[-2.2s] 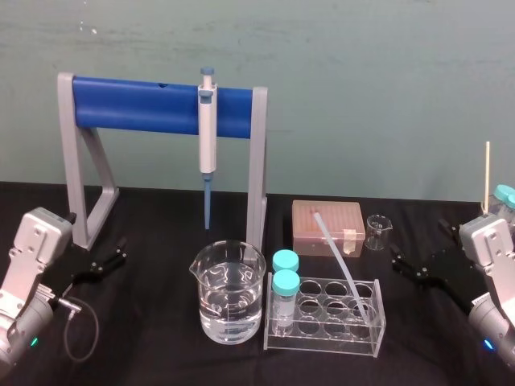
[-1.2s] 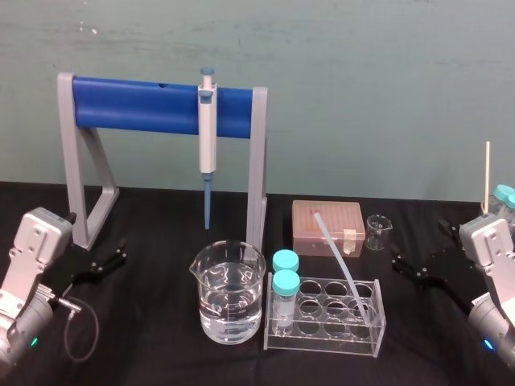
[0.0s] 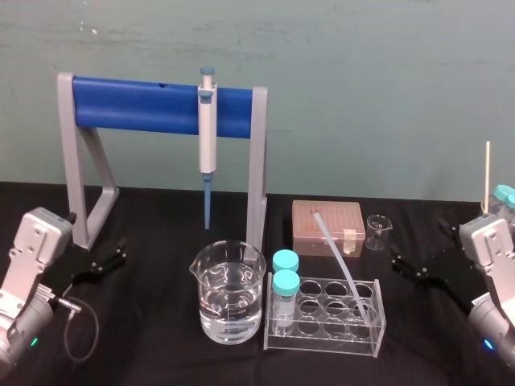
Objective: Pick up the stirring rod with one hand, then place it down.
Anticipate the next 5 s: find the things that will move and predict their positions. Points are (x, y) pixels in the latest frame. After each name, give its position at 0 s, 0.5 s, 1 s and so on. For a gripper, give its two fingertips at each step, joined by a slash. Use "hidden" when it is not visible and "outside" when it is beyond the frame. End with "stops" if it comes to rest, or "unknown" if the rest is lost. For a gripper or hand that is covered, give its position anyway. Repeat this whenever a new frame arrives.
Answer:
translucent white stirring rod: (343, 268) (343, 268) (343, 268) (343, 268) (343, 268) (343, 268) (343, 268) (343, 268) (344, 267) (345, 266) (349, 255)
robot's right gripper: (393, 244)/(437, 222) (394, 230)/(440, 208) (362, 205)/(410, 175) (321, 218)/(364, 182) (306, 229)/(342, 196) (302, 239)/(334, 209) (302, 242)/(333, 212) (302, 240)/(332, 212) (309, 233)/(325, 219) (319, 229)/(322, 226) (321, 225)/(324, 222)

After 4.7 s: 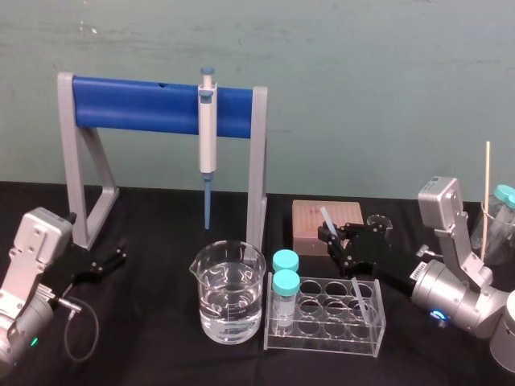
translucent white stirring rod: (346, 265) (351, 249) (364, 208) (389, 179) (394, 195) stops
robot's right gripper: (319, 229)/(322, 226) (327, 211)/(330, 208) (345, 161)/(349, 159) (379, 137)/(384, 135) (384, 152)/(389, 150) stops

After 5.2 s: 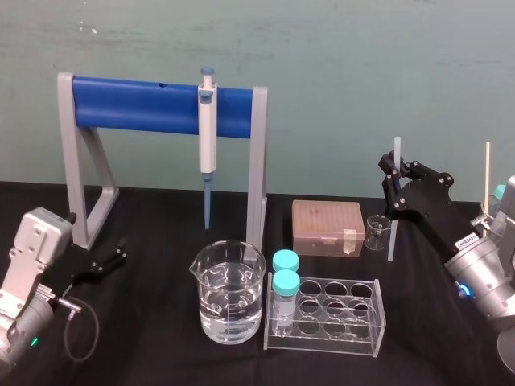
translucent white stirring rod: (394, 199) (394, 199) (394, 199) (394, 199) (394, 199) (390, 200) (370, 208) (349, 218) (348, 225) (351, 229) (351, 236)
robot's right gripper: (384, 155)/(388, 153) (384, 155)/(388, 153) (384, 155)/(388, 153) (384, 155)/(388, 153) (384, 155)/(388, 153) (383, 157)/(387, 155) (354, 164)/(358, 162) (328, 179)/(331, 176) (331, 184)/(334, 181) (334, 187)/(337, 184) (333, 194)/(337, 192)

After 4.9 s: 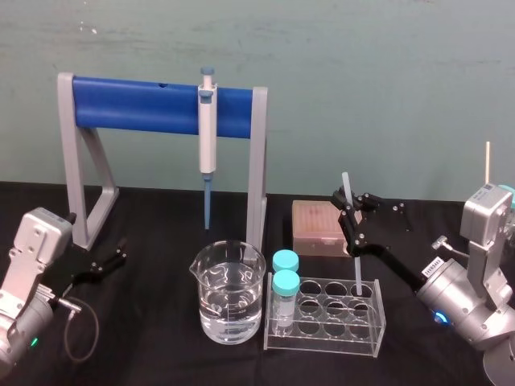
translucent white stirring rod: (352, 233) (347, 246) (345, 252) (345, 255) (344, 259) (345, 265) (347, 269) stops
robot's right gripper: (334, 193)/(338, 190) (327, 206)/(331, 203) (322, 218)/(325, 216) (322, 219)/(326, 216) (319, 219)/(327, 213) (308, 224)/(334, 205) (304, 227)/(341, 199) (335, 184)/(379, 159) (384, 201)/(430, 186) (387, 223)/(431, 209) (387, 222)/(431, 208)

